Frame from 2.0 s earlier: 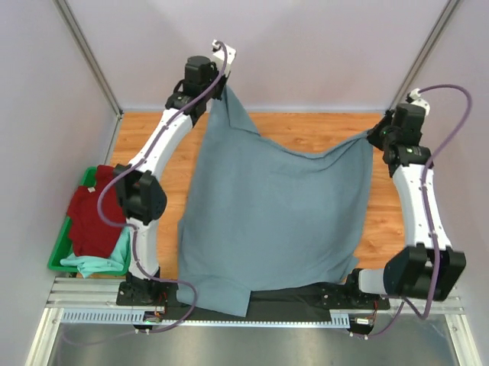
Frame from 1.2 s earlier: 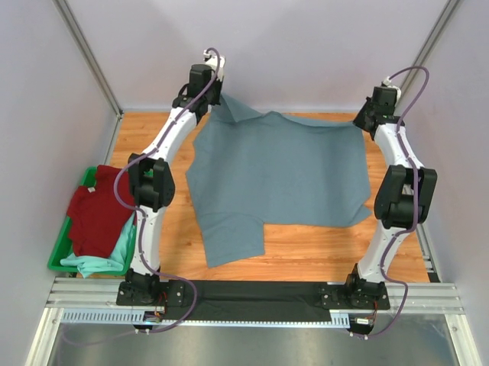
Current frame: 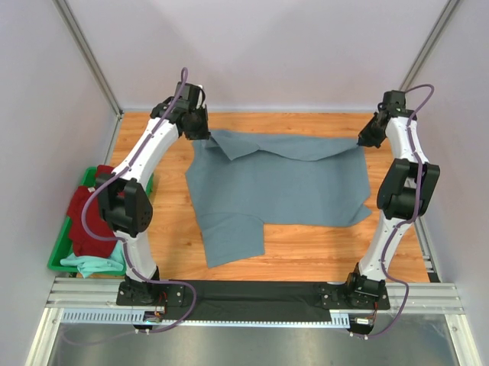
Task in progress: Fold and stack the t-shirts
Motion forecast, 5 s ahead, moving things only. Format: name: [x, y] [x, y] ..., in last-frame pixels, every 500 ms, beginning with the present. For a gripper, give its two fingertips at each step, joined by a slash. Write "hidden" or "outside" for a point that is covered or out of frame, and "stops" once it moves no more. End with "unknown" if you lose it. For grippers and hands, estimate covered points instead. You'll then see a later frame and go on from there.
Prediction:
robot's left gripper: [207, 137]/[207, 137] [206, 146]/[206, 146] [203, 163]/[208, 162] [191, 143]/[203, 141] [199, 138]/[203, 136] [200, 139]/[207, 136] [211, 146]/[224, 145] [225, 161]/[241, 167] [224, 168]/[240, 174] [226, 168]/[232, 170] [227, 164]/[227, 164]
robot's right gripper: [360, 145]/[360, 145] [362, 152]/[362, 152] [366, 161]/[366, 161] [362, 135]/[375, 144] [358, 138]/[359, 139] [356, 139]/[360, 142] [359, 151]/[367, 160] [359, 161]/[363, 168] [359, 165]/[361, 170] [362, 164]/[363, 168] [364, 162]/[364, 162]

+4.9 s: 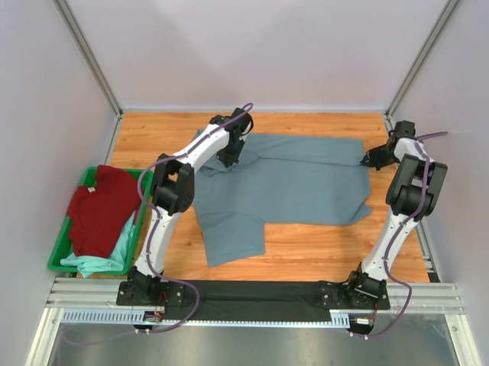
grey-blue t-shirt: [274, 188] [274, 188] [275, 175] [275, 174] [275, 181] [274, 186] stops
robot's left gripper: [228, 166]/[228, 166] [219, 136]/[219, 136] [220, 103]/[220, 103] [222, 99]/[222, 99] [228, 124]/[228, 124] [229, 140]/[229, 140] [233, 147]/[233, 147] [222, 150]/[232, 154] [192, 131]/[198, 130] [207, 139]/[209, 138] [209, 145]/[211, 142]
robot's right gripper: [363, 164]/[363, 164] [366, 140]/[366, 140] [363, 111]/[363, 111] [363, 107]/[363, 107] [361, 127]/[361, 127] [362, 134]/[362, 134] [364, 145]/[364, 145] [365, 156]/[369, 163] [350, 129]/[358, 138] [344, 132]/[352, 141] [344, 135]/[352, 145]

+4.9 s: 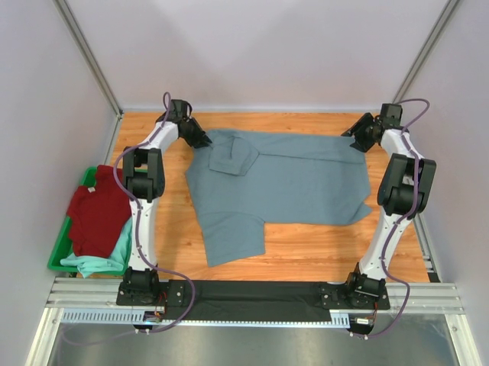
robot's left gripper: [208, 145]/[211, 142] [210, 143]/[211, 142] [211, 142]/[211, 142] [211, 142]/[211, 142] [208, 141]/[208, 141] [200, 139]/[200, 139] [193, 154]/[206, 148] [202, 149]/[213, 145] [206, 162]/[214, 158] [208, 160]/[214, 157] [211, 161]/[211, 161]
robot's right gripper: [344, 135]/[351, 145] [346, 137]/[354, 146] [347, 137]/[354, 146] [347, 138]/[354, 146] [347, 139]/[354, 148] [347, 141]/[354, 150] [335, 150]/[344, 160] [244, 157]/[251, 162] [246, 170]/[248, 171] [242, 172]/[244, 174] [243, 174]/[243, 174]

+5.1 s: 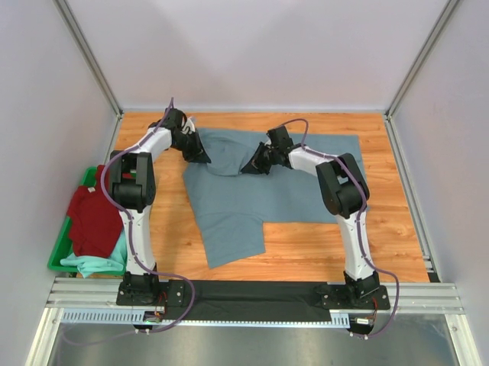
robot's left gripper: [211, 162]/[211, 162] [211, 165]/[211, 165] [202, 175]/[209, 171] [198, 138]/[206, 134] [202, 142]/[207, 137] [198, 133]/[206, 125] [185, 140]/[195, 133] [194, 213]/[202, 210] [192, 232]/[197, 229] [183, 231]/[196, 222] [184, 232]/[196, 224]
robot's right gripper: [243, 171]/[243, 171] [251, 167]/[251, 167] [255, 172]/[257, 173] [314, 139]/[325, 145] [339, 145]/[347, 151] [343, 138]/[353, 145] [354, 148]/[366, 158] [362, 193]/[371, 202] [362, 202]/[370, 211] [359, 204]/[365, 211] [359, 209]/[362, 213]

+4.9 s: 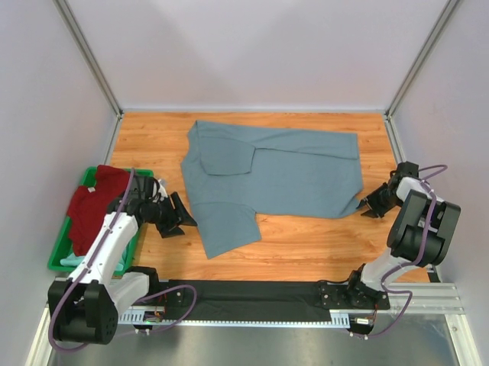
grey-blue t-shirt: [267, 178] [267, 178] [267, 178] [268, 179] [269, 180] [269, 180] [267, 182] [267, 177] [270, 165] [272, 160] [272, 159]
robot's left gripper: [184, 232]/[196, 224] [187, 233]/[197, 225] [191, 244]/[199, 236] [193, 236]/[200, 228] [196, 231]/[202, 224] [198, 225]/[198, 225] [194, 226]/[194, 226] [193, 198]/[193, 198] [199, 161]/[199, 161] [204, 144]/[204, 144] [206, 139]/[206, 139]
robot's right gripper: [359, 208]/[362, 213] [360, 206]/[363, 211] [364, 211]/[364, 211] [369, 219]/[369, 219] [367, 220]/[367, 220] [365, 222]/[365, 222] [364, 225]/[364, 225] [368, 198]/[368, 198] [364, 183]/[364, 183] [366, 166]/[366, 166] [363, 168]/[363, 168]

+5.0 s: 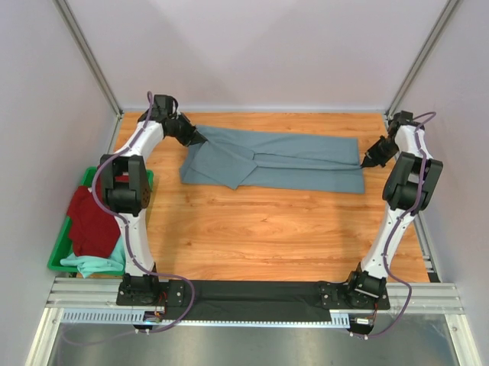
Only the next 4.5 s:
robot's left gripper: [206, 140]/[206, 140] [207, 136]/[207, 136] [209, 138]/[209, 138] [208, 132]/[210, 129] [200, 146]/[207, 140] [193, 170]/[198, 167] [190, 170]/[197, 165] [194, 173]/[200, 168] [192, 172]/[199, 166] [194, 164]/[200, 159]
robot's right gripper: [363, 167]/[363, 167] [363, 166]/[363, 166] [362, 164]/[362, 164] [362, 158]/[365, 162] [335, 144]/[343, 150] [272, 164]/[273, 164] [253, 162]/[259, 167] [248, 158]/[253, 163] [249, 150]/[254, 156] [247, 158]/[252, 165]

